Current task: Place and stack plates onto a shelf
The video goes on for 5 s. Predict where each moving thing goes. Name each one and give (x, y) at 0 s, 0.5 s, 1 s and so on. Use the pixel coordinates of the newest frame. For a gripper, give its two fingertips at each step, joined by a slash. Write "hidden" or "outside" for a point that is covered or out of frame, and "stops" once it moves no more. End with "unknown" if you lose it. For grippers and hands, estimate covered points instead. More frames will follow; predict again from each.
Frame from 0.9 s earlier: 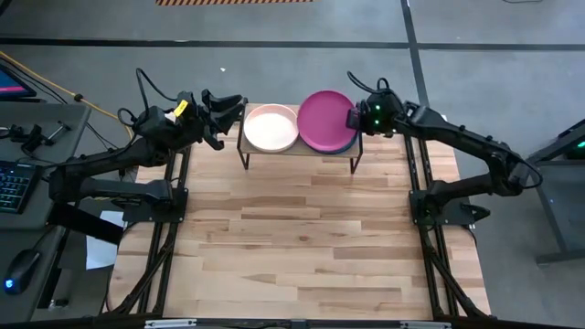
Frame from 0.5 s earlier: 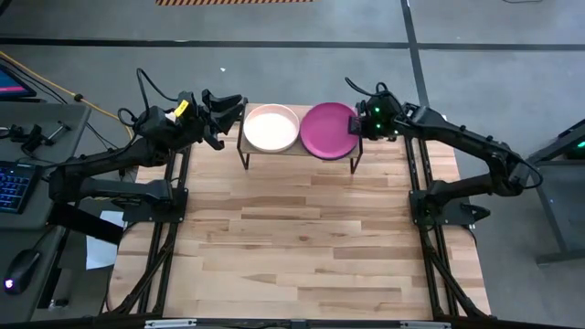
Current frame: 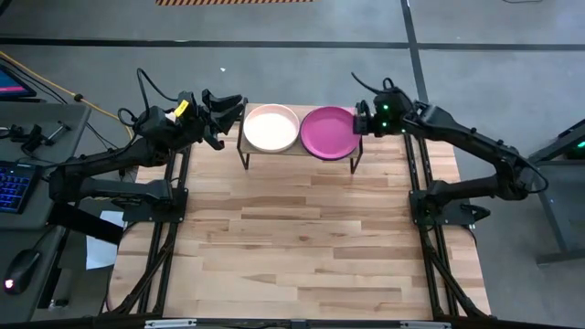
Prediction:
robot's left gripper: (242, 97)/(244, 104) (249, 109)/(249, 118) (249, 110)/(249, 118) (257, 144)/(257, 144) (235, 165)/(235, 165) (230, 169)/(230, 169) stops
robot's right gripper: (355, 128)/(362, 128) (357, 132)/(363, 129) (356, 137)/(359, 130) (355, 139)/(356, 132) (354, 134)/(355, 128) (356, 138)/(356, 133) (379, 149)/(379, 148) (368, 172)/(368, 172) (383, 181)/(383, 181) (370, 188)/(370, 188) (367, 187)/(367, 187)

